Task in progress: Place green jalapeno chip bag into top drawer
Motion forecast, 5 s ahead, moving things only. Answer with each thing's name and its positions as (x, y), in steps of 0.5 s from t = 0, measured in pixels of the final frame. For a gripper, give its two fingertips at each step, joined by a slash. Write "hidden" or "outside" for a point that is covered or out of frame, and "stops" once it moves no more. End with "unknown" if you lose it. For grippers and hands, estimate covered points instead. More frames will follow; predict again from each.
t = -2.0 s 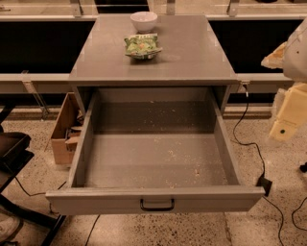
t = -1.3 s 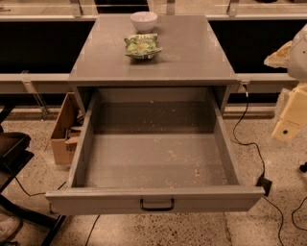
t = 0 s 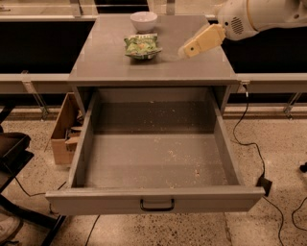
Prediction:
green jalapeno chip bag: (142, 47) (142, 47) (142, 47) (142, 47) (142, 47) (142, 47) (142, 47) (140, 46) (139, 43) (139, 41) (149, 34)
robot gripper with yellow fingers: (180, 54)/(214, 10) (174, 55)/(206, 14) (161, 57)/(193, 24) (147, 58)/(176, 32) (136, 57)/(162, 35) (128, 56)/(152, 35) (127, 57)/(149, 35) (127, 55)/(142, 38) (130, 51)/(140, 38) (135, 47)/(140, 38) (146, 40)/(150, 33)

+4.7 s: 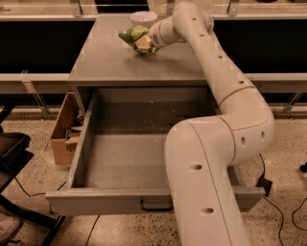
green jalapeno chip bag: (139, 40) (155, 31) (171, 23) (204, 35) (219, 58) (224, 84) (217, 113) (209, 140) (197, 134) (186, 120) (187, 120)
robot gripper with yellow fingers: (136, 45)/(140, 38) (152, 37)/(155, 31) (167, 30)/(170, 23) (198, 42)/(200, 35) (214, 64)/(216, 56) (221, 89)/(222, 81) (215, 118)/(216, 110) (209, 145)/(209, 137) (196, 139)/(197, 131) (185, 126)/(186, 119) (186, 126)/(187, 118)

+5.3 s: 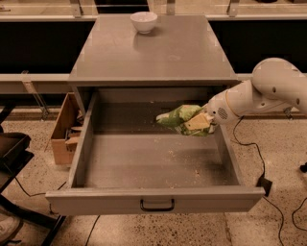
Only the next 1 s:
green jalapeno chip bag: (187, 120) (191, 131) (197, 159)
robot gripper with yellow fingers: (186, 126)/(187, 118) (182, 131)/(191, 113) (181, 137)/(201, 106)

